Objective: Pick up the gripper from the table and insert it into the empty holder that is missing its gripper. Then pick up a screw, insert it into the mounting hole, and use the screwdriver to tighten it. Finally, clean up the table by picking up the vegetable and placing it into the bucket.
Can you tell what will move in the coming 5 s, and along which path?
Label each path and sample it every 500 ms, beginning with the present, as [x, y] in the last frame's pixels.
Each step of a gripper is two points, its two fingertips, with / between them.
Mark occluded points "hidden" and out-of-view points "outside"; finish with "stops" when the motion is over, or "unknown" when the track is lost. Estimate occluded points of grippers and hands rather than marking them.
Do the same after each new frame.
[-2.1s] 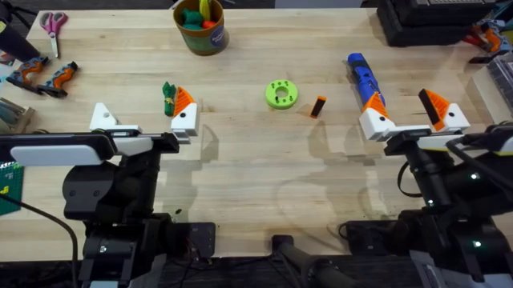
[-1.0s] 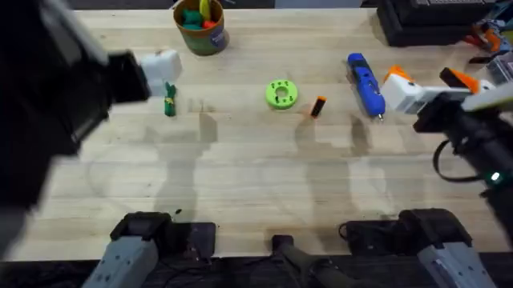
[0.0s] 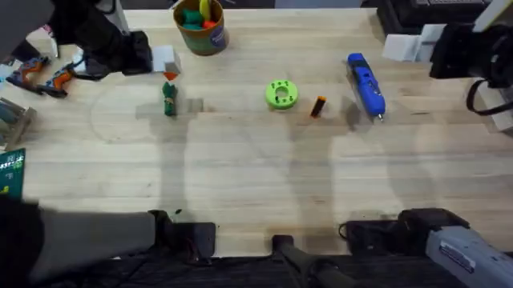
left gripper: [93, 68]/[171, 80] [123, 78]/[174, 94] [143, 84]/[180, 101] [119, 62]/[185, 71] [70, 11]/[149, 8] [55, 20]/[139, 12] [104, 73]/[190, 65] [132, 97]/[206, 96] [159, 99]/[228, 114] [189, 103]/[251, 137] [196, 103]/[257, 146]

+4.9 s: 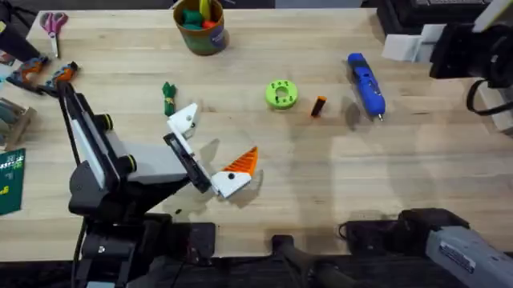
orange and black gripper finger: [318, 106] [318, 106] [318, 106] [318, 106] [318, 106] [318, 106] [318, 106] [318, 106] [323, 109] [331, 109] [303, 98]
right gripper: [386, 50]/[432, 53] [385, 50]/[430, 53] [347, 55]/[392, 62] [310, 84]/[356, 99] [305, 96]/[346, 113] [307, 102]/[343, 118] [309, 102]/[337, 114] [310, 102]/[332, 111] [320, 105]/[328, 109] [326, 105]/[335, 110] [293, 98]/[300, 103]

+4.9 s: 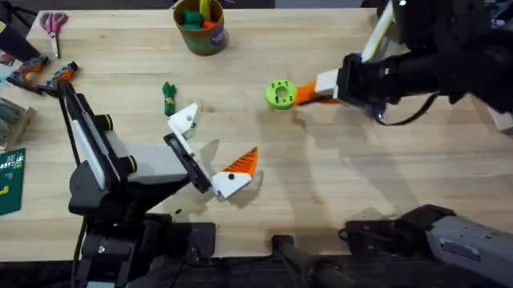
orange and black gripper finger: [307, 98] [285, 98] [264, 97] [250, 108] [241, 112] [234, 113] [227, 114] [221, 115] [217, 115] [214, 116] [211, 116]
right gripper: [296, 98]/[304, 103] [280, 96]/[287, 102] [264, 93]/[270, 101] [253, 104]/[259, 112] [244, 108]/[250, 116] [238, 108]/[244, 117] [232, 109]/[238, 117] [226, 110]/[232, 118] [222, 109]/[228, 119] [218, 109]/[224, 119] [213, 109]/[220, 119]

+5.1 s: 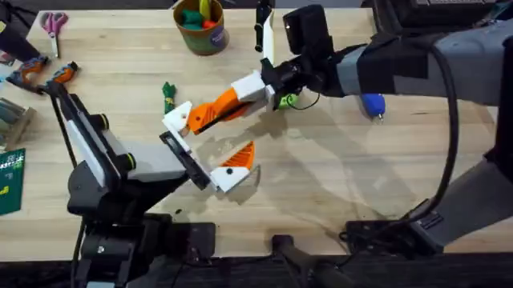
orange and black gripper finger: [211, 116] [204, 118] [202, 118] [200, 117] [198, 116] [196, 114] [198, 116] [200, 117] [205, 121] stops
left gripper: [190, 102]/[253, 141] [191, 102]/[255, 141] [192, 102]/[254, 141] [190, 101]/[253, 139] [187, 101]/[251, 137] [185, 101]/[249, 134] [187, 101]/[251, 136] [188, 101]/[252, 138] [230, 113]/[259, 149] stops
right gripper: [212, 109]/[219, 119] [205, 110]/[212, 121] [201, 109]/[209, 121] [198, 108]/[206, 119] [195, 106]/[204, 118] [192, 105]/[201, 116] [191, 102]/[203, 117] [189, 100]/[205, 118] [208, 87]/[219, 101] [247, 81]/[264, 91] [256, 85]/[275, 89]

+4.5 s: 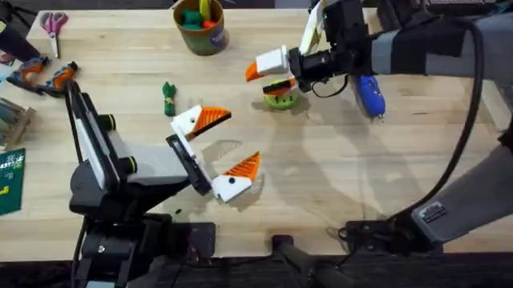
right gripper: [247, 81]/[264, 91] [256, 85]/[275, 89] [264, 89]/[286, 87] [264, 96]/[292, 88] [259, 104]/[296, 90] [255, 110]/[297, 92] [255, 110]/[294, 93] [257, 109]/[292, 94] [260, 108]/[289, 95] [263, 107]/[287, 96] [270, 103]/[282, 97]

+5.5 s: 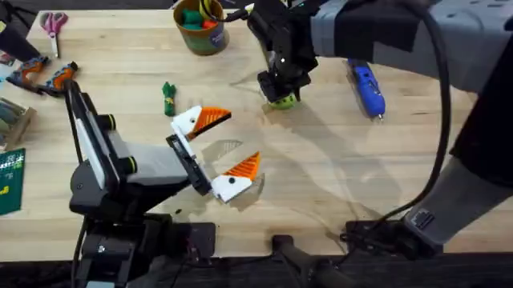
small black screw: hidden [273, 85] [274, 55] [266, 46] [247, 59] hidden hidden [208, 102] [195, 116] [192, 120] [192, 120]
right gripper: [274, 100]/[279, 98] [271, 84]/[277, 82] [272, 54]/[278, 53] [263, 45]/[269, 43] [245, 57]/[251, 56] [221, 82]/[227, 80] [213, 90]/[219, 89] [207, 98]/[213, 97] [193, 115]/[199, 113] [190, 120]/[196, 117] [190, 120]/[196, 118]

